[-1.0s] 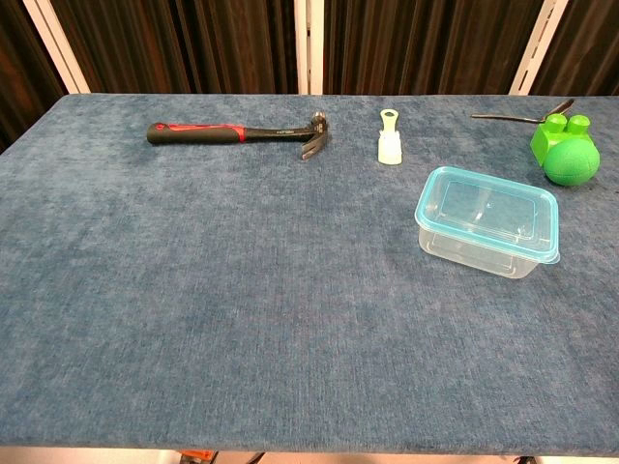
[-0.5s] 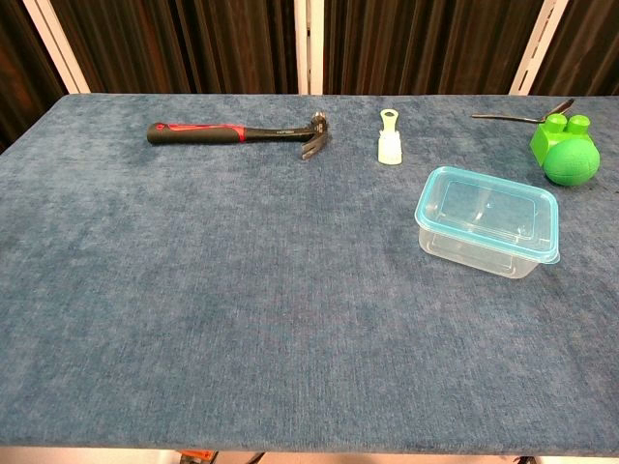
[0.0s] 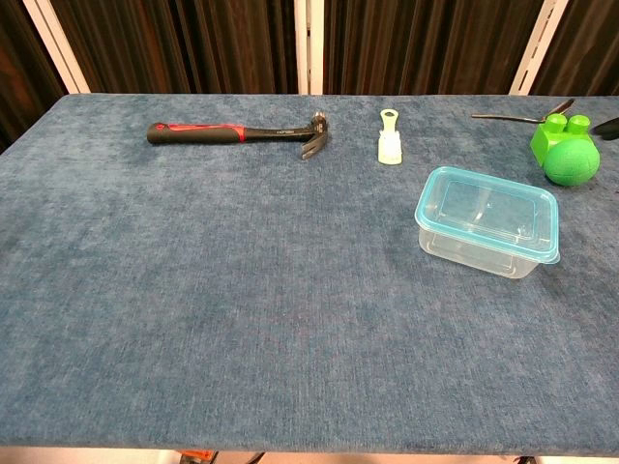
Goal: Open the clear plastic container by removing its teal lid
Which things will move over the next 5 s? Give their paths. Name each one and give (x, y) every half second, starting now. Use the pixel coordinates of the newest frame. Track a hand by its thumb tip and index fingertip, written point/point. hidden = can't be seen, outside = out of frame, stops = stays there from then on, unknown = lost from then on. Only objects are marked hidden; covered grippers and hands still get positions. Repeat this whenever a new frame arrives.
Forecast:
clear plastic container: (485, 226) (435, 217) (338, 200) (338, 200) (338, 200) (338, 200) (338, 200) (339, 203) (339, 217) (336, 223) (336, 225)
teal plastic lid: (487, 212) (438, 203) (339, 186) (339, 186) (339, 186) (339, 186) (339, 185) (341, 182) (342, 198) (339, 206) (339, 211)
left robot hand: outside outside outside (116, 205)/(191, 114) (228, 215)/(312, 138) (286, 211)/(353, 138) (294, 227)/(358, 157) (299, 234)/(359, 164) (302, 248)/(363, 172) (298, 255)/(361, 177) (293, 254)/(354, 178)
right robot hand: (617, 222)/(593, 130) (507, 229)/(442, 135) (426, 198)/(366, 105) (528, 160)/(486, 44) outside outside (601, 204)/(559, 64) (458, 245)/(416, 117) (417, 235)/(379, 102) (402, 238)/(366, 101) (398, 241)/(362, 100)

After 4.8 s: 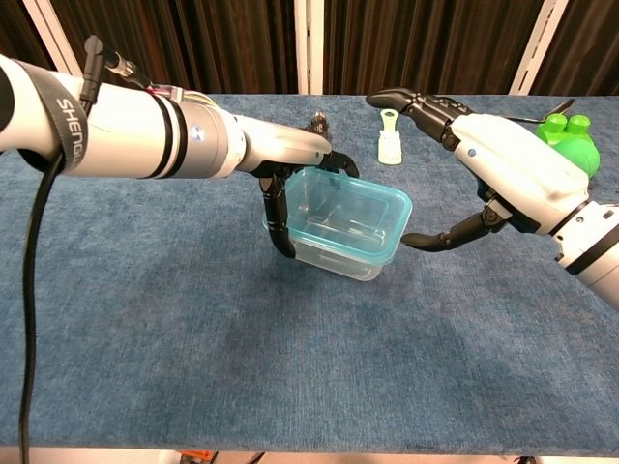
clear plastic container: (336, 226) (338, 222) (339, 221) (337, 219) (336, 218) (336, 216) (339, 215) (350, 227) (368, 231) (380, 232) (380, 232)
teal plastic lid: (339, 214) (339, 208) (340, 208) (339, 205) (338, 201) (338, 196) (337, 191) (348, 185) (363, 159) (415, 114) (466, 100)
left robot hand: (292, 256)/(356, 179) (295, 251)/(351, 176) (298, 251)/(351, 176) (296, 250)/(348, 174) (294, 249)/(346, 173) (294, 249)/(345, 171) (295, 252)/(348, 168) (289, 245)/(348, 160) (242, 213)/(296, 127) (177, 181)/(222, 92) (97, 168)/(134, 74)
right robot hand: (402, 239)/(367, 100) (391, 245)/(356, 102) (383, 257)/(343, 119) (383, 249)/(343, 109) (383, 239)/(345, 96) (384, 223)/(351, 76) (387, 193)/(348, 109) (387, 191)/(350, 125) (390, 143)/(363, 96) (437, 81)/(419, 49) (503, 67)/(487, 15)

